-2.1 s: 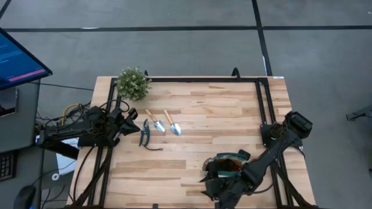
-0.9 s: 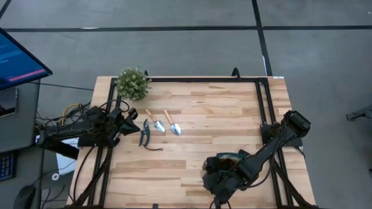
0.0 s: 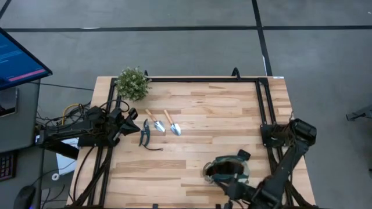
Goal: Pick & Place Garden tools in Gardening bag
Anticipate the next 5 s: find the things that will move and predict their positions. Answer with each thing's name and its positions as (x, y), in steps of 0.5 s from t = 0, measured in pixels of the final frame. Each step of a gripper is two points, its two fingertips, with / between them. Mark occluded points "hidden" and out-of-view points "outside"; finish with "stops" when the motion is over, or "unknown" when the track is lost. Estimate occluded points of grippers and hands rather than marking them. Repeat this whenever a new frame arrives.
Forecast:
right gripper: (222, 176)/(214, 181) (223, 176)/(215, 181) (221, 172)/(214, 176) (223, 170)/(216, 173) (226, 171)/(218, 175) (214, 149)/(208, 155) (203, 128)/(198, 136) (173, 123)/(170, 129) (162, 129)/(160, 138) (161, 132)/(157, 142) (156, 134)/(151, 143)

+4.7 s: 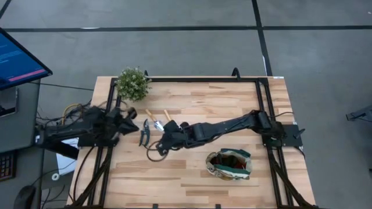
right gripper: (162, 133)/(157, 143) (152, 134)/(147, 143) (147, 134)/(144, 142) (149, 136)/(146, 144) (152, 138)/(148, 146) (154, 140)/(150, 149) (154, 141)/(149, 149) (151, 137)/(144, 144) (150, 133)/(142, 139) (150, 131)/(141, 134) (148, 132)/(142, 134)

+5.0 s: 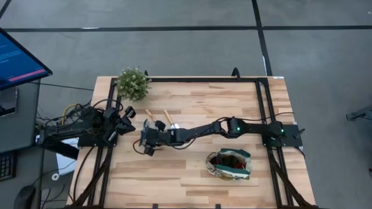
teal pruning shears: (145, 134) (160, 138) (162, 142) (162, 143) (162, 144) (163, 146) (162, 150) (158, 151) (158, 151) (158, 151) (162, 151)
right gripper: (148, 132)/(142, 134) (163, 135)/(157, 137) (166, 136)/(156, 139) (166, 138)/(155, 140) (163, 140)/(157, 142) (164, 142)/(159, 144) (165, 146)/(159, 146) (164, 149)/(158, 145) (165, 146)/(155, 144) (163, 149)/(154, 145) (165, 149)/(160, 147)

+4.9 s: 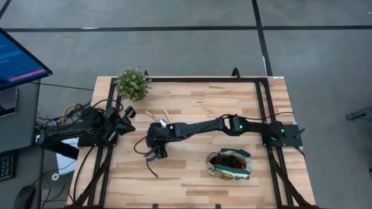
teal pruning shears: (158, 151) (176, 151) (183, 151) (183, 151) (183, 151) (179, 150) (174, 147) (173, 148) (192, 161) (210, 175) (223, 185)
right gripper: (163, 150)/(157, 146) (176, 147)/(170, 149) (181, 146)/(176, 150) (181, 146)/(176, 150) (181, 146)/(176, 150) (179, 145)/(174, 148) (174, 143)/(170, 146) (173, 143)/(170, 147) (189, 153)/(187, 158) (204, 163)/(205, 169) (214, 170)/(217, 178)

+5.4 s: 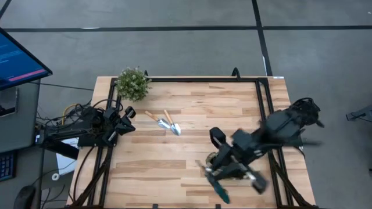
teal pruning shears: (216, 183) (196, 152) (195, 128) (210, 139) (239, 182) (244, 174) (246, 165) (238, 156) (242, 159) (240, 157) (237, 156)
green and beige gardening bag: (228, 164) (228, 164) (228, 164) (228, 164) (228, 164) (228, 164) (228, 163) (224, 162) (224, 162) (222, 161) (220, 160)
left gripper: (135, 128)/(135, 130) (135, 128)/(135, 130) (136, 128)/(136, 130) (136, 128)/(136, 130) (136, 128)/(136, 130) (138, 129)/(138, 130) (141, 129)/(141, 131) (148, 131)/(148, 133) (143, 130)/(143, 132) (136, 129)/(136, 131) (135, 129)/(135, 131)
right gripper: (207, 170)/(209, 175) (192, 145)/(192, 151) (194, 123)/(192, 128) (209, 131)/(207, 135) (239, 171)/(238, 176) (244, 165)/(242, 170) (245, 158)/(243, 162) (239, 149)/(237, 153) (242, 151)/(240, 155) (240, 150)/(239, 154) (238, 149)/(236, 153)

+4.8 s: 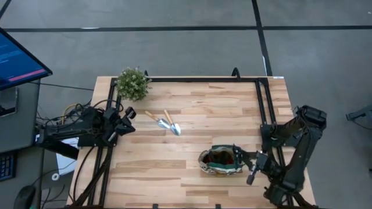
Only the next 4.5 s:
teal pruning shears: (237, 157) (237, 155) (236, 155) (235, 156) (231, 156) (226, 154) (231, 162) (230, 163) (228, 163) (226, 162)
green and beige gardening bag: (220, 160) (219, 159) (218, 159) (216, 159) (213, 159) (209, 160) (208, 162) stops
right gripper: (238, 150)/(237, 154) (237, 148)/(236, 152) (236, 148)/(235, 152) (235, 148)/(234, 152) (232, 148)/(231, 152) (227, 146)/(226, 152) (232, 155)/(231, 161) (230, 156)/(230, 162) (228, 154)/(229, 161) (227, 153)/(227, 160)

